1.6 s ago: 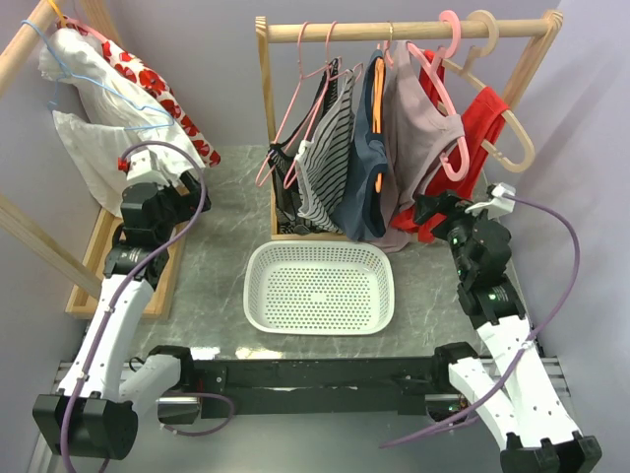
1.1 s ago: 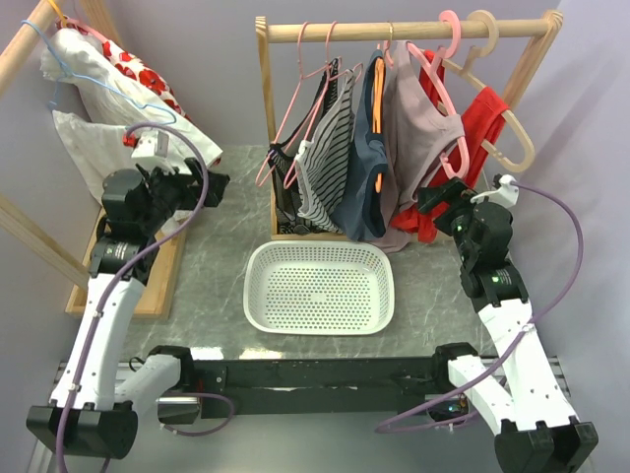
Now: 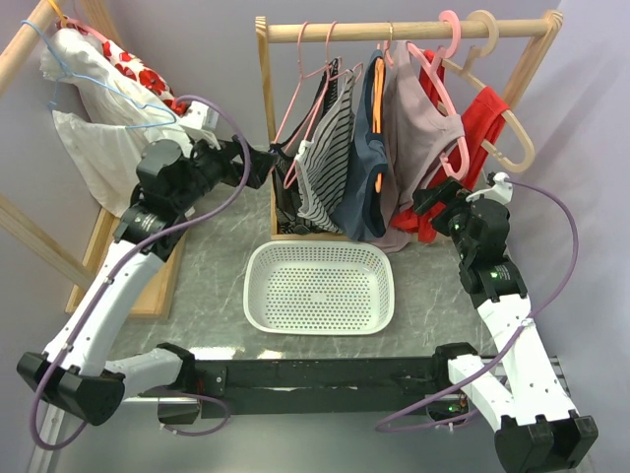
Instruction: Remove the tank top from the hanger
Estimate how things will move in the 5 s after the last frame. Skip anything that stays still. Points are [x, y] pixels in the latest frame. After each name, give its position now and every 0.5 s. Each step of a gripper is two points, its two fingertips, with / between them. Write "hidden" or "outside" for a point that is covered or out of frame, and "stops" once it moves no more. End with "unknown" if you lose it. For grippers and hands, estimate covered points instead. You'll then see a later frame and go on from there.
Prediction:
black striped tank top: [301, 169] [303, 169] [305, 168] [306, 167] [305, 166] [301, 163] [295, 162] [282, 170] [267, 193] [264, 209] [266, 223]
pink wire hanger: [299, 106] [301, 104] [303, 102] [304, 101] [304, 100] [298, 97] [286, 92] [267, 103] [247, 135] [247, 164] [245, 190]
robot's left gripper: [244, 145]/[276, 154] [264, 146]/[281, 150] [274, 148]/[288, 151] [278, 149]/[282, 149] [268, 147]/[285, 149] [276, 145]/[277, 146] [261, 138]/[262, 138] [237, 162]/[238, 162] [221, 200]/[222, 200] [206, 224]/[207, 224] [207, 251]/[208, 252]
robot's right gripper: [416, 191]/[443, 208] [415, 189]/[441, 205] [415, 190]/[441, 206] [415, 190]/[441, 206] [416, 190]/[442, 205] [418, 190]/[444, 205] [418, 190]/[445, 205] [422, 186]/[450, 201] [406, 181]/[436, 188] [387, 186]/[418, 188] [378, 193]/[406, 186]

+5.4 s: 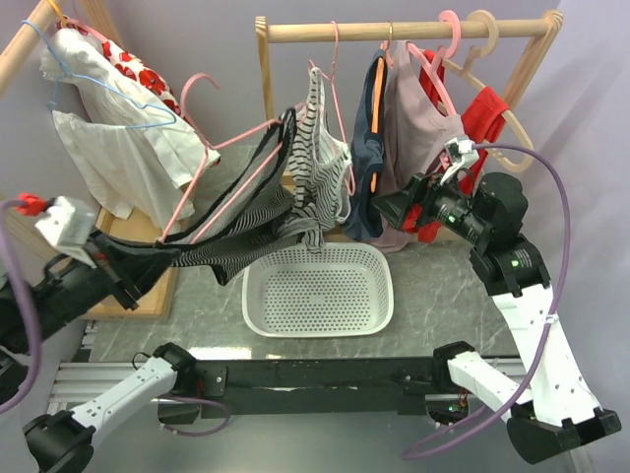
black striped tank top: [246, 221] [262, 215] [279, 217] [292, 236] [295, 236] [298, 235] [298, 236] [299, 237] [300, 239] [302, 242] [298, 246]
pink wire hanger: [218, 175] [258, 165] [281, 178] [305, 209] [303, 215] [301, 216] [303, 217] [300, 219] [301, 218] [306, 212] [304, 213]
robot's left gripper: [179, 244]/[180, 245] [204, 230]/[204, 231] [225, 240]/[225, 241] [237, 260]/[237, 261] [242, 267]/[243, 268] [241, 265]/[242, 266] [242, 262]/[243, 263] [241, 266]/[241, 267] [242, 267]/[243, 269] [248, 255]/[249, 256] [246, 255]/[247, 256]
robot's right gripper: [372, 199]/[399, 190] [368, 201]/[393, 188] [372, 200]/[399, 187] [378, 202]/[406, 186] [376, 196]/[386, 192] [390, 194]/[392, 194] [405, 197]/[406, 197] [384, 206]/[395, 203] [391, 204]/[391, 204] [410, 197]/[414, 197] [375, 210]/[384, 207]

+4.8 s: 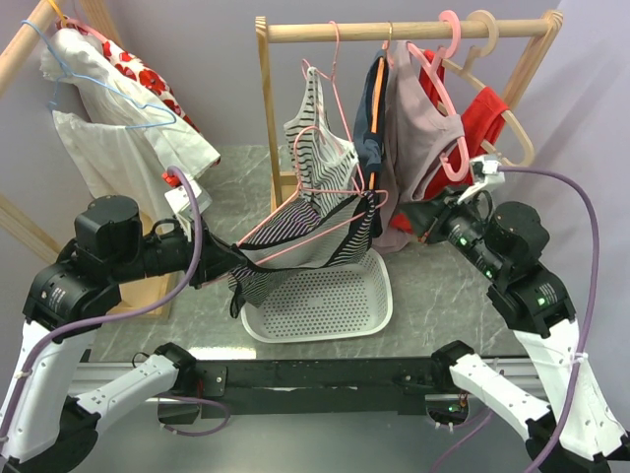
black striped tank top: [298, 246] [298, 245] [298, 244] [298, 243] [299, 243] [303, 243] [302, 241] [299, 243] [297, 249] [287, 258] [280, 266]
pink wire hanger: [304, 213] [305, 213] [306, 213] [307, 213] [307, 212] [311, 218] [303, 224] [305, 224] [306, 211] [313, 208] [321, 210]
robot's left gripper: [246, 255]/[247, 256] [248, 255]/[248, 256] [247, 257]/[248, 258] [247, 258]/[248, 259] [249, 256]/[250, 256] [249, 257]/[250, 258] [240, 266]/[240, 267] [242, 275]/[243, 276] [241, 267]/[242, 268] [247, 250]/[248, 251] [264, 255]/[264, 256]
robot's right gripper: [395, 202]/[401, 202] [364, 219]/[366, 218] [368, 216]/[382, 212] [376, 207]/[389, 202] [374, 201]/[374, 201] [404, 199]/[404, 199] [393, 213]/[393, 213] [400, 193]/[400, 193] [384, 221]/[384, 221] [383, 256]/[399, 247] [369, 227]/[380, 216]

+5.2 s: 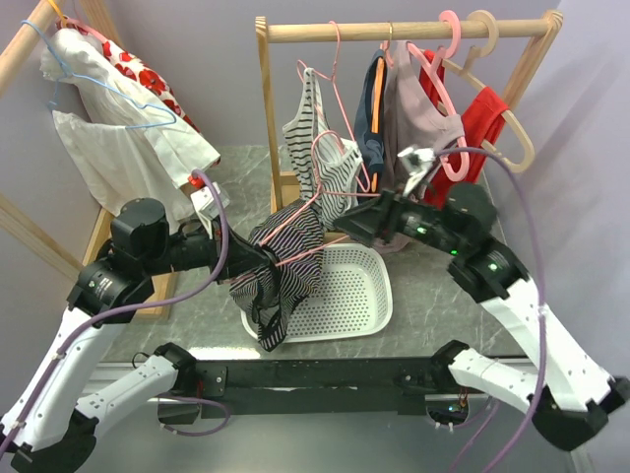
black striped tank top: [280, 268] [279, 268] [279, 268] [279, 268] [279, 269] [281, 270] [287, 275] [291, 279] [289, 273] [278, 252] [284, 268]
pink wire hanger: [324, 212] [326, 209] [330, 210] [334, 212] [364, 215] [405, 218] [425, 217] [429, 216] [432, 216] [444, 218] [458, 221]
robot's left gripper: [269, 256]/[269, 257] [272, 252]/[273, 253] [279, 255]/[279, 256] [284, 261]/[284, 262] [284, 261]/[285, 264] [253, 241]/[278, 259] [254, 235]/[284, 240] [263, 233]/[284, 235] [275, 235]/[275, 235] [262, 199]/[262, 199] [286, 239]/[286, 239]
robot's right gripper: [332, 220]/[343, 212] [306, 218]/[317, 209] [298, 210]/[310, 202] [304, 203]/[304, 203] [319, 216]/[319, 216] [375, 211]/[375, 211] [383, 210]/[383, 210] [391, 206]/[391, 206] [391, 206]/[391, 206] [400, 203]/[400, 203] [418, 199]/[418, 199]

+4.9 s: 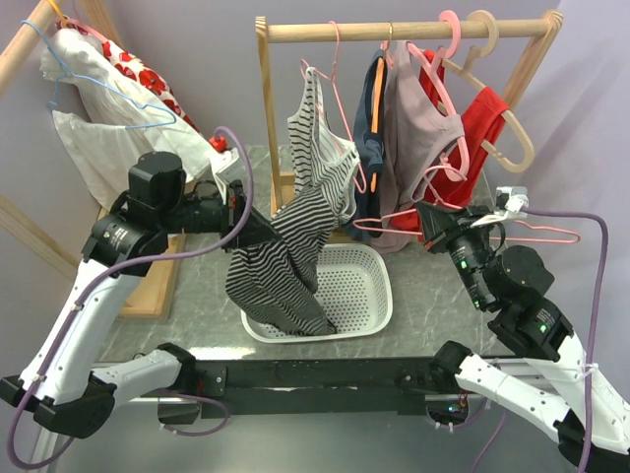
black striped tank top: [282, 266] [299, 285] [307, 296] stops
pink wire hanger: [458, 221] [464, 223] [467, 224] [446, 225] [390, 234] [389, 231] [390, 227] [391, 228] [392, 227] [384, 229] [363, 220]
robot's left gripper: [282, 234]/[282, 234] [316, 260]/[316, 260] [308, 291]/[311, 292] [289, 235]/[309, 252] [308, 234]/[322, 255] [327, 233]/[337, 257] [320, 235]/[332, 260] [334, 237]/[344, 261] [352, 258]/[356, 268] [348, 260]/[348, 260] [329, 256]/[329, 256]
robot's right gripper: [416, 200]/[416, 200] [422, 199]/[422, 199] [424, 200]/[424, 200] [402, 211]/[402, 211] [354, 232]/[354, 231] [352, 226]/[352, 226] [364, 216]/[364, 217] [366, 218]/[366, 218] [367, 215]/[367, 215] [366, 219]/[367, 220] [376, 224]/[392, 220]

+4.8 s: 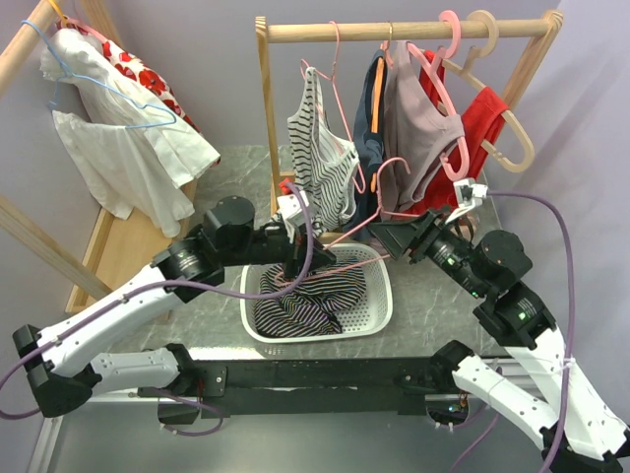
pink wire hanger: [379, 231] [329, 198] [279, 166] [257, 159] [270, 150] [279, 128] [300, 118] [289, 98] [284, 92] [282, 98] [283, 100]
robot's left gripper: [336, 259]/[336, 259] [287, 242]/[287, 242] [250, 217]/[251, 217] [237, 212]/[238, 212] [260, 197]/[260, 198] [263, 181]/[263, 181] [291, 162]/[291, 162] [284, 147]/[284, 147] [277, 135]/[277, 135] [271, 147]/[284, 148] [249, 148]/[280, 148]
robot's right gripper: [368, 222]/[381, 220] [434, 214]/[453, 215] [430, 205]/[452, 209] [424, 203]/[446, 206] [424, 203]/[447, 206] [421, 202]/[447, 205] [419, 201]/[444, 202] [414, 199]/[439, 200] [412, 199]/[437, 199] [402, 197]/[428, 195] [373, 186]/[397, 170]

